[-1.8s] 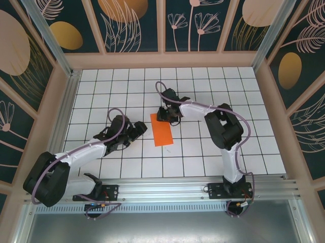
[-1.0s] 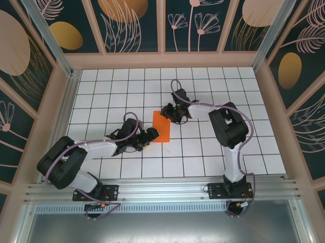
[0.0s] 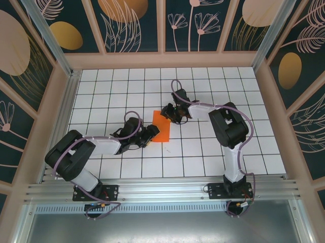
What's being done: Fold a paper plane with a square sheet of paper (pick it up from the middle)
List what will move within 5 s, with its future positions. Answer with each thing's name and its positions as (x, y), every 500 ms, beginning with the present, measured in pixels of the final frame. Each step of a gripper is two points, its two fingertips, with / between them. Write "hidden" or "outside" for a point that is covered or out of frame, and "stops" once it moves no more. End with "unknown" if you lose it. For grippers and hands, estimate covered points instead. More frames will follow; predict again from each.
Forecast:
robot's left gripper: (152, 139)/(159, 132) (153, 136)/(157, 133) (156, 134)/(159, 131) (155, 135)/(155, 135) (154, 135)/(154, 135) (155, 134)/(160, 130) (161, 131)/(166, 126) (162, 131)/(165, 128) stops
robot's right gripper: (162, 115)/(167, 118) (163, 115)/(168, 118) (164, 115)/(169, 118) (165, 114)/(169, 117) (166, 120)/(169, 121) (167, 124)/(169, 125) (165, 124)/(168, 126) (167, 122)/(170, 123) (168, 125)/(172, 126) (167, 128)/(169, 129) (168, 127)/(169, 127)

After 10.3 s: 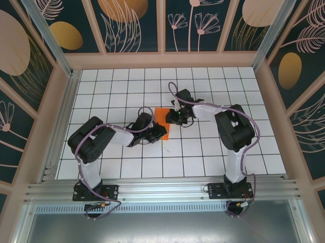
robot's left gripper: (165, 134)/(167, 132) (165, 133)/(167, 132) (165, 134)/(166, 132) (165, 134)/(166, 133) (165, 134)/(166, 133) (165, 133)/(167, 132) (166, 134)/(168, 132) (168, 136)/(170, 134) (168, 136)/(170, 135) stops

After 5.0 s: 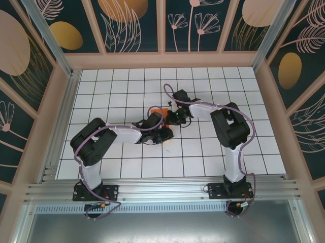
robot's left gripper: (169, 138)/(172, 136) (163, 128)/(166, 127) (162, 128)/(164, 127) (161, 129)/(161, 128) (161, 129)/(161, 129) (161, 129)/(161, 129) (160, 129)/(161, 128) (157, 124)/(158, 123) (156, 123)/(157, 123) (154, 123)/(155, 122) (149, 118)/(150, 117)
robot's right gripper: (167, 124)/(168, 124) (167, 124)/(168, 124) (167, 124)/(168, 124) (165, 123)/(168, 123) (169, 130)/(169, 130) (165, 136)/(165, 136) stops

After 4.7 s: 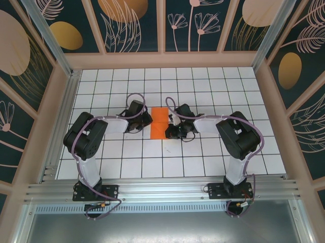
robot's left gripper: (149, 120)/(150, 120) (159, 121)/(160, 120) (163, 131)/(164, 130) (160, 130)/(161, 129) (154, 125)/(155, 124) (153, 124)/(154, 123) (153, 123)/(153, 122) (153, 123)/(153, 122) (153, 123)/(153, 122) (152, 122)/(155, 121) (141, 118)/(149, 113)
robot's right gripper: (167, 137)/(167, 137) (167, 137)/(167, 137) (167, 138)/(167, 138) (167, 138)/(168, 138) (168, 138)/(168, 138) (172, 141)/(172, 141) (163, 128)/(164, 128) (159, 128)/(159, 128) (161, 131)/(161, 131) (172, 136)/(174, 136) (162, 118)/(169, 118)

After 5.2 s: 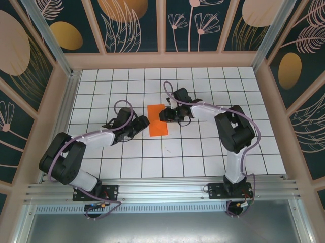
orange folded paper: (157, 120) (157, 120) (158, 120) (155, 117) (154, 116) (153, 115) (152, 114) (149, 112) (135, 105) (141, 113) (158, 117)
robot's left gripper: (138, 128)/(147, 122) (139, 127)/(149, 120) (144, 128)/(153, 121) (149, 122)/(155, 116) (152, 119)/(155, 114) (152, 117)/(153, 115) (152, 117)/(153, 115) (151, 118)/(151, 117) (135, 105)/(135, 104) (145, 119)/(146, 119) (159, 123)/(164, 125)
robot's right gripper: (161, 119)/(167, 119) (161, 120)/(164, 120) (161, 118)/(161, 118) (158, 111)/(158, 111) (157, 110)/(157, 110) (158, 111)/(158, 112) (158, 113)/(159, 114) (160, 110)/(164, 114) (179, 104)/(191, 110) (193, 103)/(206, 110) (198, 105)/(210, 114)

